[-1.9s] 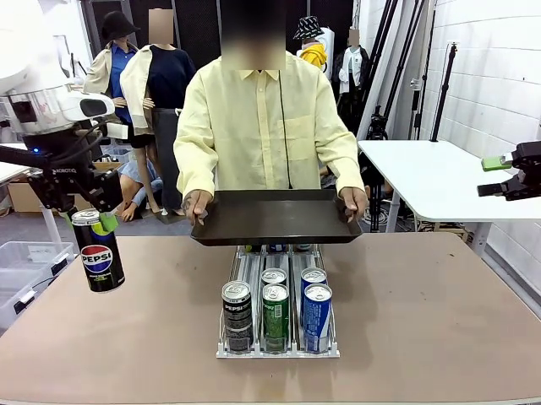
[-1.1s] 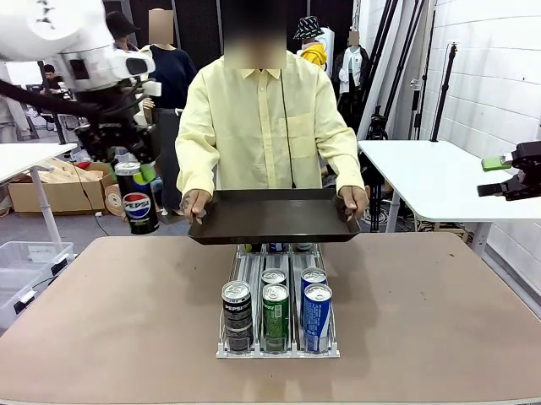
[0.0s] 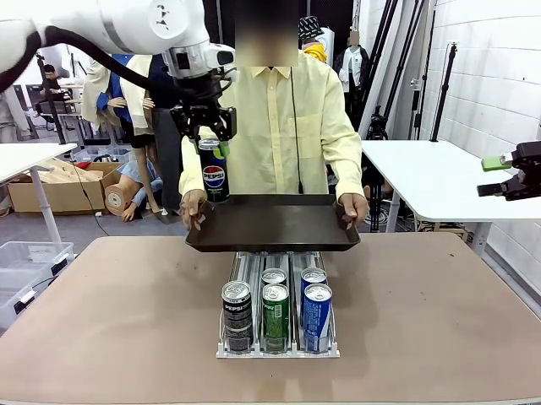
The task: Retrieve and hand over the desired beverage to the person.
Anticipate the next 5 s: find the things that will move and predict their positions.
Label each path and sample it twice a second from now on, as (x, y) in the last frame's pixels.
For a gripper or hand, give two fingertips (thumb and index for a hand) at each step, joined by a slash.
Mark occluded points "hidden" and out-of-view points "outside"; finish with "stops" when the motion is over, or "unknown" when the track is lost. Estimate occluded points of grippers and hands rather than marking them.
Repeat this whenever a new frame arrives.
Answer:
black Pepsi can: (214, 170) (227, 176) (237, 192) (238, 202) stops
robot's left gripper: (225, 155)/(202, 153) (237, 160)/(215, 158) (246, 177)/(225, 175) (248, 185)/(227, 183) (249, 189)/(229, 187) (249, 186)/(228, 184) (251, 176)/(223, 174) (249, 160)/(217, 158) stops

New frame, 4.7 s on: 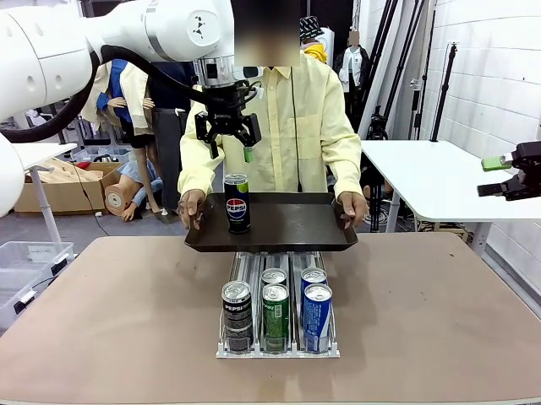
black Pepsi can: (238, 203) (238, 202) (238, 196) (240, 168) (248, 149) (252, 157) (253, 173) (253, 184) (250, 187) stops
dark brown serving tray: (271, 222) (271, 221) (271, 215) (271, 189) (276, 168) (277, 174) (276, 188) (274, 197) (270, 199) stops
blue Pocari Sweat can: hidden hidden hidden (276, 229) (276, 229) (276, 229) (276, 229) (276, 229) (276, 229) (277, 216) (280, 184)
hand on the left: (191, 213)/(188, 229) (192, 213)/(188, 227) (193, 206)/(188, 221) (197, 180)/(191, 195) (212, 158)/(207, 172) (219, 167)/(214, 177) (223, 184)/(218, 190) (225, 195)/(220, 199) (222, 197)/(216, 201) stops
hand on the right: (350, 214)/(356, 226) (350, 213)/(355, 225) (349, 207)/(354, 219) (346, 181)/(351, 193) (342, 159)/(347, 171) (336, 166)/(341, 177) (330, 181)/(335, 190) (310, 189)/(316, 198) (278, 197)/(292, 207) (267, 201)/(290, 207) (269, 170)/(291, 176)
robot's left gripper: (248, 161)/(216, 158) (248, 161)/(216, 158) (230, 128)/(198, 135) (164, 135)/(139, 158) (112, 154)/(104, 185) (97, 171)/(99, 201) stops

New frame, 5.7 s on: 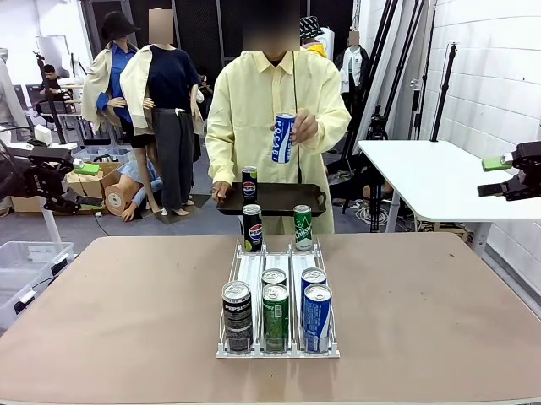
blue Pocari Sweat can: (283, 138) (280, 142) (280, 144) (279, 146) (279, 153) (278, 182) (277, 211) (276, 228) stops
hand on the right: (272, 128)/(292, 133) (269, 132)/(290, 134) (268, 134)/(289, 136) (268, 136)/(289, 138) (267, 143)/(289, 146) (269, 169)/(288, 176) (270, 195)/(288, 206) (272, 210)/(288, 223) (292, 205)/(310, 218) (320, 197)/(338, 208) (322, 192)/(327, 199)

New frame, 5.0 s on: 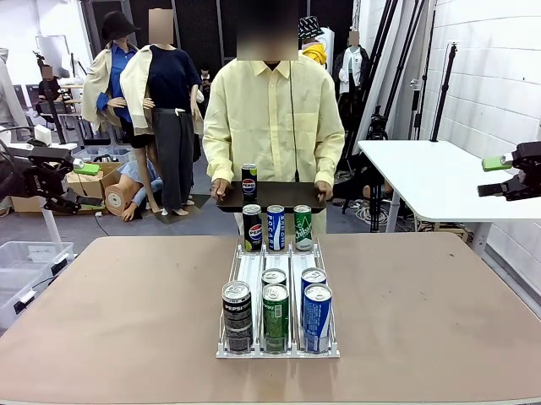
robot's right gripper: (479, 192)/(483, 167) (479, 192)/(483, 167) (478, 192)/(482, 167) (446, 188)/(443, 167) (412, 200)/(395, 186) (384, 233)/(358, 225) (365, 246)/(334, 247) (344, 259)/(310, 264) (335, 279)/(300, 288) (336, 290)/(300, 301) (336, 291)/(299, 303)

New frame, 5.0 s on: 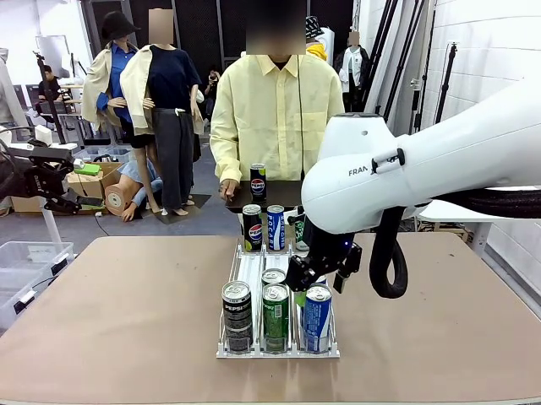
blue Pocari Sweat can: (317, 318) (317, 318) (317, 318) (317, 318) (318, 318) (318, 317) (320, 314) (349, 287) (394, 243) (441, 221) (459, 218)
blue Pocari Sweat can: (313, 300) (313, 300) (313, 300) (313, 300) (313, 300) (313, 301) (313, 302) (316, 307) (320, 314) stops
robot's right gripper: (336, 291)/(299, 303) (336, 293)/(299, 304) (336, 297)/(298, 308) (332, 300)/(299, 309) (327, 302)/(303, 309) (327, 302)/(304, 309) (327, 302)/(304, 309) (342, 274)/(320, 282) (405, 222)/(384, 231) (463, 200)/(442, 207) (474, 201)/(454, 207)

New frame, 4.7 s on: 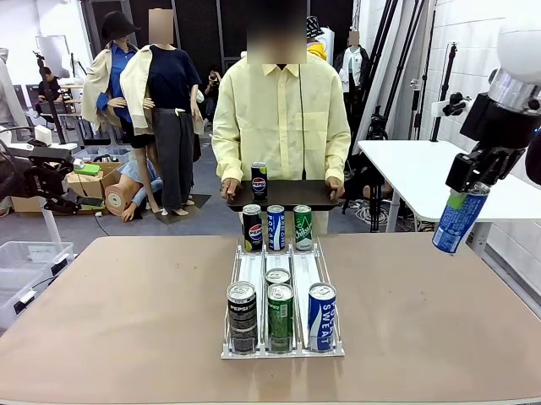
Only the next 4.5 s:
black Pepsi can: (260, 181) (259, 181) (259, 181) (258, 181) (257, 175) (253, 166) (253, 164) (251, 176) (247, 196) (243, 211)
dark brown serving tray: (282, 195) (282, 195) (281, 195) (281, 195) (281, 189) (279, 180) (281, 180) (282, 195) (281, 215) (279, 231)
hand on the left: (231, 194)/(226, 199) (230, 193)/(225, 198) (230, 193)/(225, 198) (229, 193)/(224, 198) (227, 187)/(222, 192) (223, 177)/(217, 183) (220, 176)/(213, 183) (214, 191)/(205, 199) (205, 213)/(196, 219) (200, 229)/(191, 235)
hand on the right: (334, 187)/(339, 197) (333, 187)/(338, 197) (333, 187)/(338, 197) (333, 187)/(338, 197) (333, 181)/(338, 190) (332, 169)/(338, 179) (341, 168)/(347, 181) (352, 182)/(359, 196) (357, 198)/(365, 212) (358, 213)/(366, 228)

